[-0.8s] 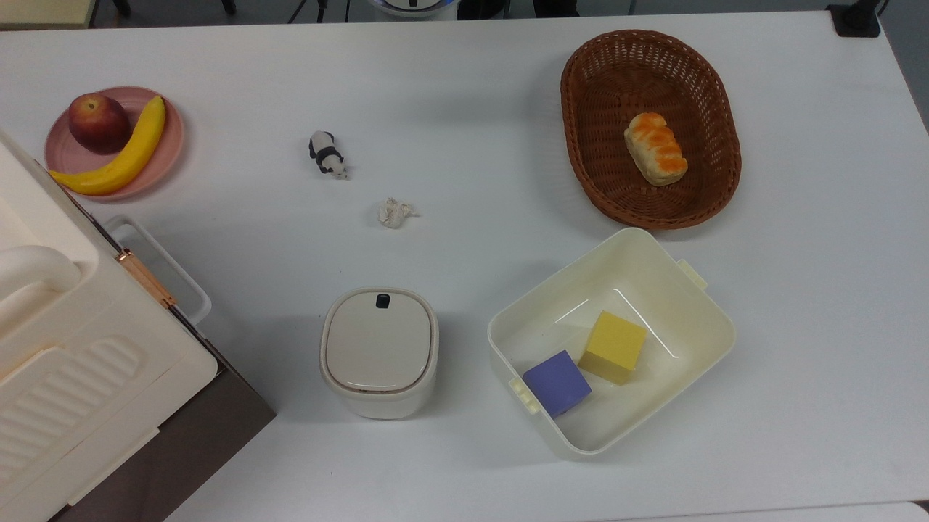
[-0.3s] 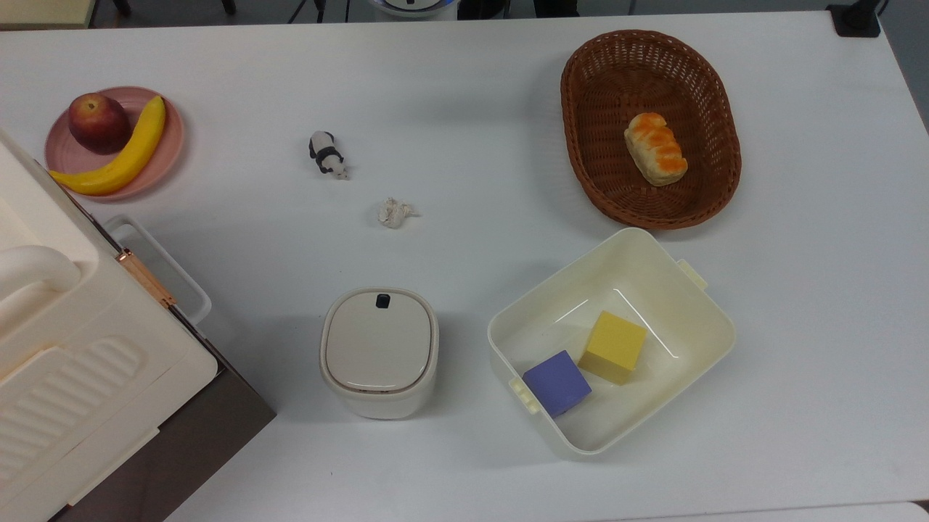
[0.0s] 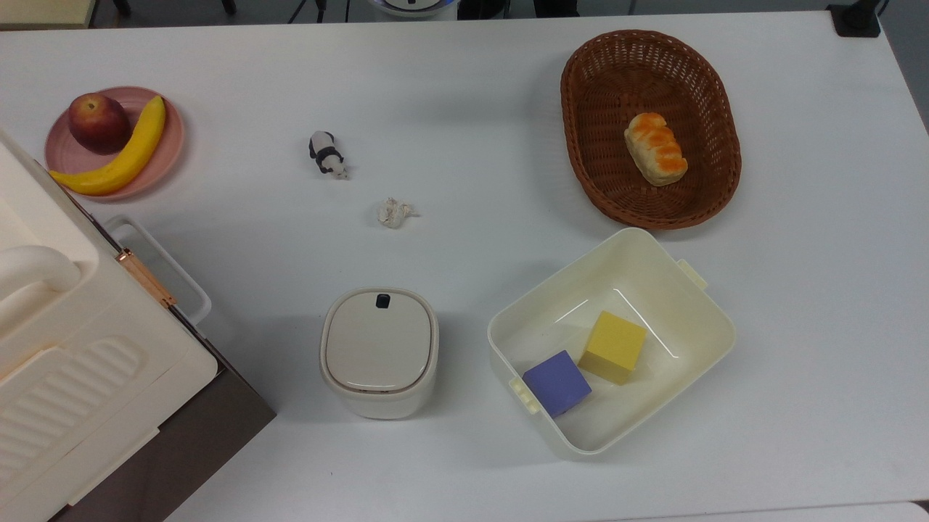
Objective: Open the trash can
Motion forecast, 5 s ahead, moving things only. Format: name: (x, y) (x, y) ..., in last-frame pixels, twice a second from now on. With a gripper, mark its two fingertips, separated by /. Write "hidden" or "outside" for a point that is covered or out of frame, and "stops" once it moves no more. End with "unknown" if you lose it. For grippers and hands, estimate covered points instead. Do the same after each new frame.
gripper: (329, 12)/(409, 5) (345, 19)/(397, 15) (368, 49)/(369, 49) (383, 169)/(384, 169) (374, 247)/(374, 247) (383, 284)/(384, 284) (383, 293)/(384, 293) (384, 300)/(384, 300) (388, 302)/(389, 302) (386, 303)/(387, 303) (384, 309)/(384, 309)

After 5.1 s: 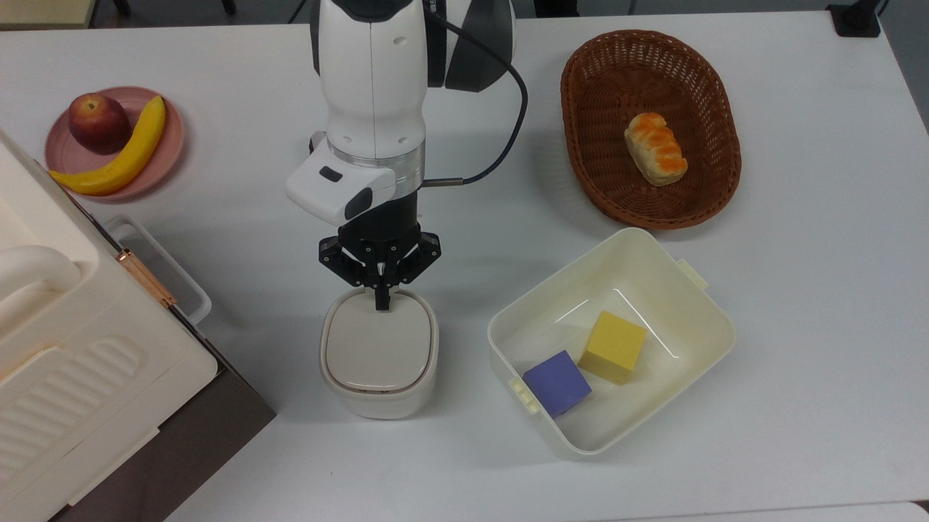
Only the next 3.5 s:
white trash can lid: (377, 341) (377, 341) (377, 341) (376, 341) (372, 355) (370, 362) stops
gripper: (383, 309)/(384, 309) (380, 309)/(381, 309) (379, 311)/(380, 311) (375, 309)/(377, 309) (356, 216)/(377, 215) (344, 123)/(427, 117) (321, 25)/(406, 31) (312, 23)/(395, 32)

